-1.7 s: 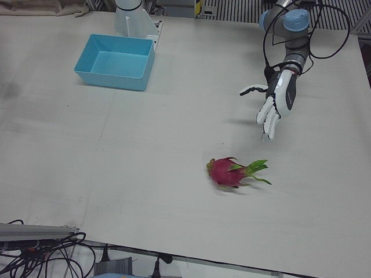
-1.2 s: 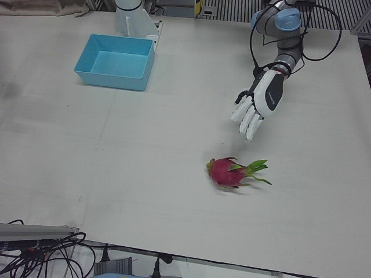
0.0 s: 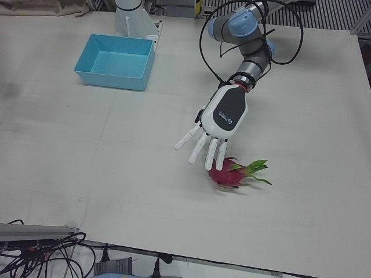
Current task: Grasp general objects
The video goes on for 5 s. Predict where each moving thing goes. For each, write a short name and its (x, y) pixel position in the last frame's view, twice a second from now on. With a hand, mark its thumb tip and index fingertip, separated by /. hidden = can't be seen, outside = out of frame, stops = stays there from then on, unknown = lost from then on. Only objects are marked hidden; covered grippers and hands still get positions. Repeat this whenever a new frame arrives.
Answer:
five-fingered robot hand: (196, 121)/(176, 148) (194, 115)/(186, 160) (193, 120)/(183, 167) (193, 129)/(175, 172) (195, 135)/(177, 178) (198, 139)/(184, 183) (201, 142)/(187, 186) (204, 146)/(192, 190) (207, 148)/(198, 195) (208, 154)/(201, 194) (208, 159)/(204, 194)

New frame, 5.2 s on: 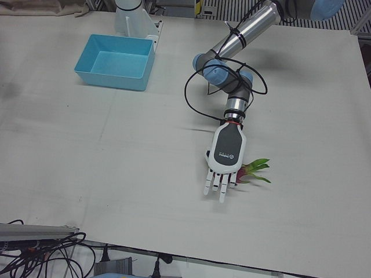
red dragon fruit with green leaves: (233, 170) (232, 171) (232, 172) (234, 173) (242, 176) (246, 177) (246, 176) (246, 176) (246, 173) (246, 170) (245, 167)
five-fingered robot hand: (209, 161)/(205, 194) (208, 154)/(201, 192) (207, 146)/(196, 189) (208, 145)/(196, 189) (215, 154)/(204, 194) (220, 159)/(209, 197) (222, 159)/(211, 198) (224, 159)/(213, 199) (225, 161)/(216, 193) (227, 164)/(219, 186) (228, 167)/(223, 179)

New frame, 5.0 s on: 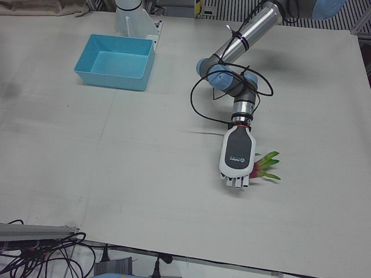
red dragon fruit with green leaves: (245, 167) (231, 159) (217, 150) (196, 138) (164, 116) (139, 90) (113, 63) (100, 43) (96, 33) (93, 24) hidden
five-fingered robot hand: (228, 167)/(223, 178) (212, 156)/(206, 166) (197, 146)/(189, 154) (176, 130)/(166, 137) (146, 106)/(134, 108) (121, 78)/(110, 78) (96, 50)/(85, 47) (82, 30)/(72, 26) (76, 21)/(65, 17) (71, 13)/(59, 9) (71, 12)/(52, 6)

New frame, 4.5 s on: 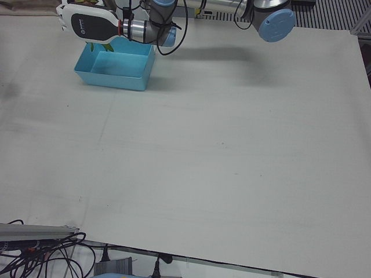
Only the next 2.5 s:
red dragon fruit with green leaves: (93, 24) hidden hidden hidden hidden (111, 61)
five-fingered robot hand: (71, 13)/(59, 9) (71, 12)/(52, 6) (72, 11)/(46, 3) (73, 10)/(39, 0) (73, 10)/(35, 0) (73, 11)/(32, 1)

